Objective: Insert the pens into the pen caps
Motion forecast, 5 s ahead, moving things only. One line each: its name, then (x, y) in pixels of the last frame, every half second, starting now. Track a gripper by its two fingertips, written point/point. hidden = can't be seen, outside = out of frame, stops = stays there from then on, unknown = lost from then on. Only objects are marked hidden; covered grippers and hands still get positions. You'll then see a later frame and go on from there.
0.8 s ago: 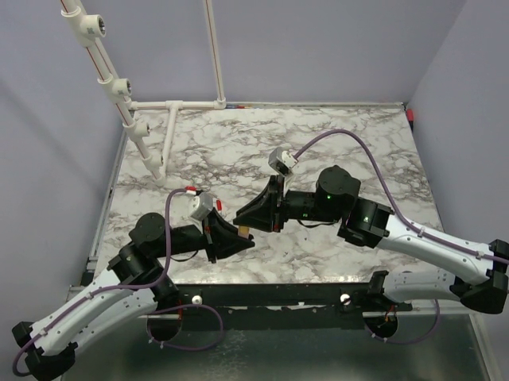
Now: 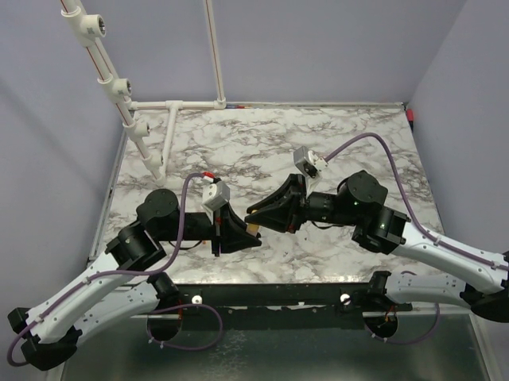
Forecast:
orange highlighter pen with cap: (251, 230) (253, 229) (254, 229) (249, 230) (246, 233) (244, 233) (246, 219) (243, 210) hidden hidden hidden
robot's left gripper: (261, 235)/(261, 238) (262, 233)/(263, 236) (262, 233)/(263, 236) (259, 234)/(260, 237) (256, 240)/(256, 242) (255, 239)/(256, 242) (256, 225)/(257, 226) (250, 216)/(252, 216) (241, 220)/(244, 219) (239, 223)/(242, 223) (238, 222)/(240, 222)
robot's right gripper: (244, 218)/(244, 215) (246, 217)/(246, 214) (247, 217)/(247, 214) (242, 214)/(242, 211) (237, 220)/(239, 215) (239, 212)/(245, 202) (267, 180)/(284, 174) (282, 194)/(302, 191) (283, 218)/(303, 214) (282, 226)/(302, 222) (281, 227)/(301, 222)

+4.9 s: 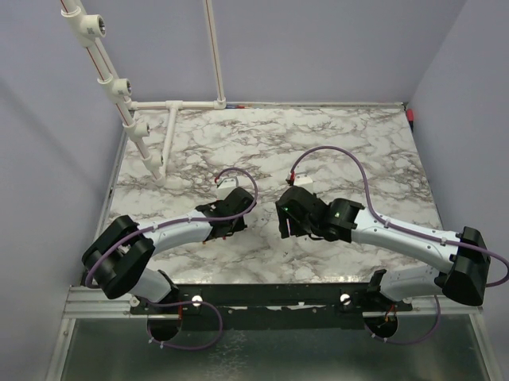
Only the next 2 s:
robot's left gripper: (238, 222)/(240, 222) (235, 224)/(240, 223) (233, 224)/(241, 223) (236, 201)/(252, 200) (229, 188)/(247, 192)
robot's right gripper: (281, 227)/(301, 222) (282, 228)/(302, 223) (284, 229)/(304, 224) (287, 224)/(308, 220) (299, 207)/(323, 204)

